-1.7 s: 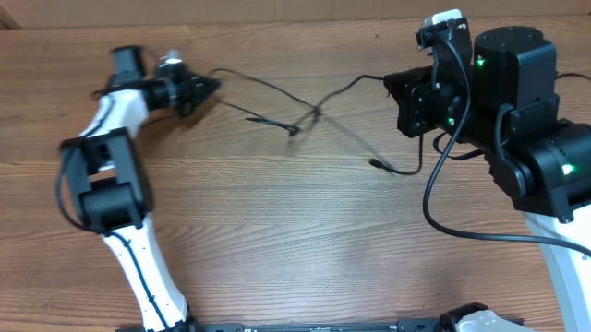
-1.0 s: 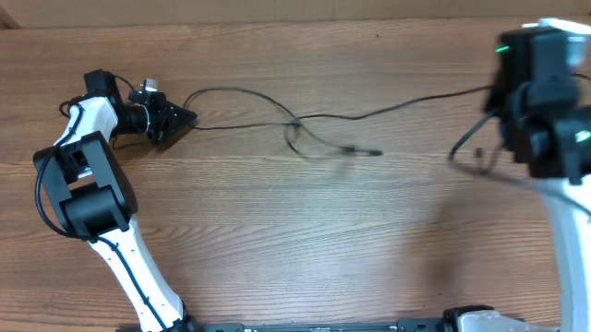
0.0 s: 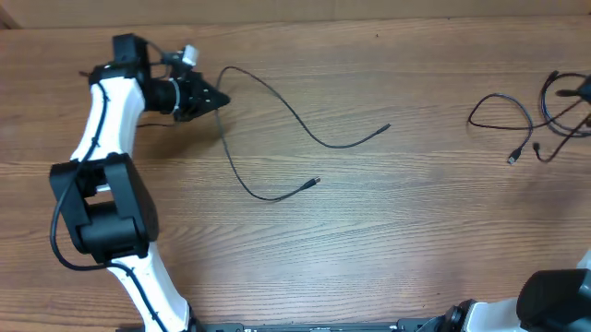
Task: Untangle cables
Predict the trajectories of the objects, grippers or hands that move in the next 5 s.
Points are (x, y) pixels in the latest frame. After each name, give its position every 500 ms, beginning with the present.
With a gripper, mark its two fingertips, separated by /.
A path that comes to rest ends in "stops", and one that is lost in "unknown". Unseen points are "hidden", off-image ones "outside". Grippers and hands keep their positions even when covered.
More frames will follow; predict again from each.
thin black USB cable: (282, 137) (299, 136) (312, 135) (318, 132) (324, 126) (323, 123) (315, 126) (307, 128) (299, 130) (291, 132) (282, 132)
looped black USB cable: (528, 125) (486, 112) (460, 105) stops
robot's left gripper: (228, 99)/(228, 99) (280, 94)/(280, 94) (318, 97)/(318, 97) (343, 108)/(343, 108) (337, 97)/(337, 97) (304, 98)/(304, 98) (304, 102)/(304, 102) (300, 96)/(300, 96) (293, 71)/(293, 71) (287, 63)/(287, 63) (278, 58)/(278, 58)
robot's right gripper: outside (514, 58)/(514, 58) (497, 69)/(513, 76) (470, 78)/(505, 94) (412, 73)/(429, 74) (319, 98)/(335, 76) (299, 103)/(310, 86) (291, 106)/(297, 89) (278, 118)/(278, 101) (270, 120)/(268, 106) (265, 123)/(263, 110)

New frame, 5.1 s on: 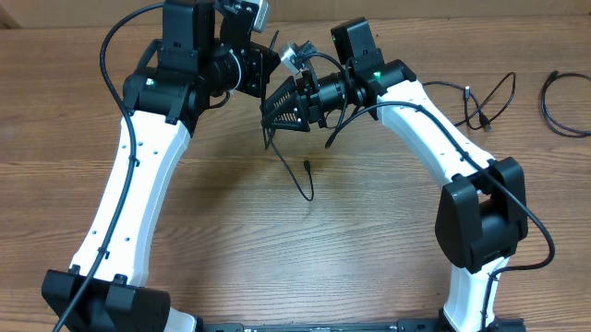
thin black USB cable: (280, 132) (274, 132) (277, 136) (273, 133) (269, 130) (265, 126) (275, 122) (288, 117) (319, 117) (452, 143) (526, 203)
looped black USB cable: (464, 106) (464, 106) (464, 106) (464, 106) (464, 106) (464, 106) (464, 106) (464, 106) (464, 106) (464, 108) (477, 117)
robot's left gripper: (278, 58)/(278, 58) (266, 56)/(266, 56) (257, 56)/(258, 56) (257, 60)/(257, 60) (257, 61)/(257, 61) (227, 73)/(269, 52) (212, 74)/(258, 57) (177, 68)/(228, 55) (155, 66)/(207, 53) (156, 68)/(208, 55) (165, 69)/(217, 57)
robot's right gripper: (265, 123)/(263, 110) (265, 122)/(262, 110) (264, 123)/(261, 110) (247, 131)/(244, 113) (245, 121)/(245, 121) (252, 115)/(252, 115) (251, 115)/(251, 115) (251, 113)/(251, 112) (327, 79)/(327, 79) (484, 85)/(484, 85) (573, 144)/(573, 144)

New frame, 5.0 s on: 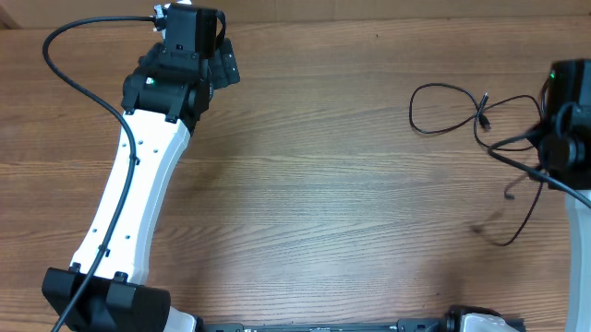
thin black USB cable: (526, 203) (522, 229) (519, 244) (518, 246) (515, 252) (513, 258) (510, 262) (510, 262) (510, 259) (510, 261) (509, 265)
robot's left gripper: (165, 69)/(217, 57) (166, 69)/(218, 58) (175, 70)/(227, 59) (178, 70)/(230, 59) (178, 70)/(230, 61) (178, 72)/(230, 67) (178, 72)/(230, 68) (184, 71)/(236, 68) stops
robot's right gripper: (573, 144)/(573, 144) (589, 205)/(589, 205) (587, 249)/(587, 249) (588, 244)/(586, 261) (579, 180)/(579, 224) (565, 174)/(572, 218) (589, 219)/(589, 268) (563, 246)/(565, 289) (560, 247)/(563, 291) (576, 233)/(583, 282) (584, 235)/(586, 287)

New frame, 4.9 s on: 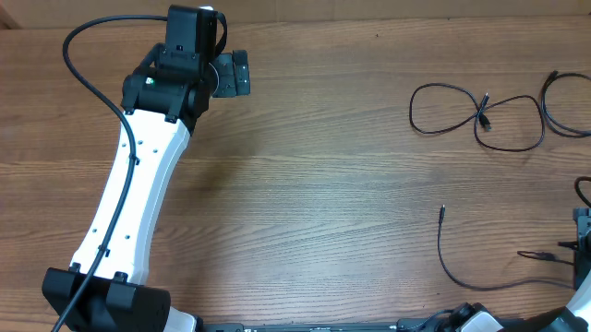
thin black USB cable: (510, 265) (507, 267) (505, 268) (503, 267) (501, 274) stops
robot's left gripper: (185, 71)/(237, 68) (185, 71)/(238, 68) (190, 72)/(242, 69) (190, 72)/(241, 69) (190, 72)/(241, 69) (190, 72)/(242, 69) (197, 73)/(248, 70) (199, 79)/(249, 77) (233, 78)/(284, 91) (261, 111)/(303, 137) (275, 121)/(312, 149)
robot's right gripper: (588, 233)/(589, 284) (586, 253)/(580, 302) (572, 225)/(559, 272) (533, 224)/(521, 271) (538, 212)/(524, 258) (546, 173)/(544, 220) (531, 215)/(542, 265) (519, 221)/(522, 271) (505, 213)/(518, 262) (545, 202)/(562, 255) (540, 244)/(546, 300)

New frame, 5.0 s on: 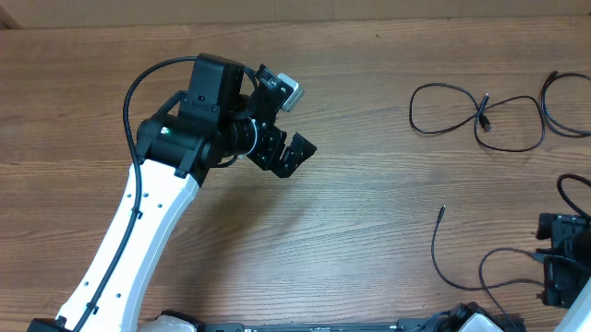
thin black USB cable: (501, 278) (501, 278) (501, 278) (501, 278) (501, 278) (501, 278) (501, 274) (500, 268) (499, 260) stops
robot's left gripper: (275, 121)/(312, 149) (272, 122)/(309, 150) (268, 121)/(306, 148) (266, 117)/(305, 144) (266, 116)/(305, 144) (266, 116)/(305, 143) (265, 114)/(305, 141) (265, 113)/(305, 140) (266, 110)/(305, 137) (266, 109)/(305, 137) (257, 83)/(300, 112)
robot's right gripper: (540, 244)/(546, 300) (519, 269)/(518, 319) (540, 250)/(532, 298) (517, 255)/(515, 299) (511, 242)/(515, 287) (509, 241)/(513, 281) (514, 240)/(515, 247) (520, 202)/(520, 206) (512, 169)/(513, 172) (504, 154)/(522, 192) (552, 160)/(570, 210)

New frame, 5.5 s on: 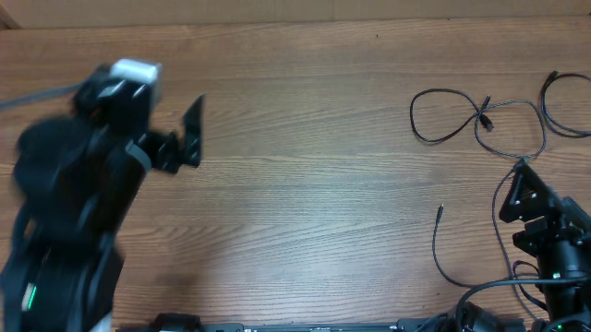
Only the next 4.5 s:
robot's left gripper: (130, 81)/(200, 98) (28, 188)/(121, 182) (63, 219)/(146, 233) (64, 233)/(143, 250) stops
robot's right gripper: (522, 169)/(564, 198) (519, 162)/(574, 180) (484, 168)/(539, 173) (485, 168)/(540, 174) (485, 168)/(540, 175) (484, 172)/(537, 180) (469, 163)/(526, 161) (445, 176)/(494, 176) (439, 182)/(485, 186) (439, 182)/(484, 186)

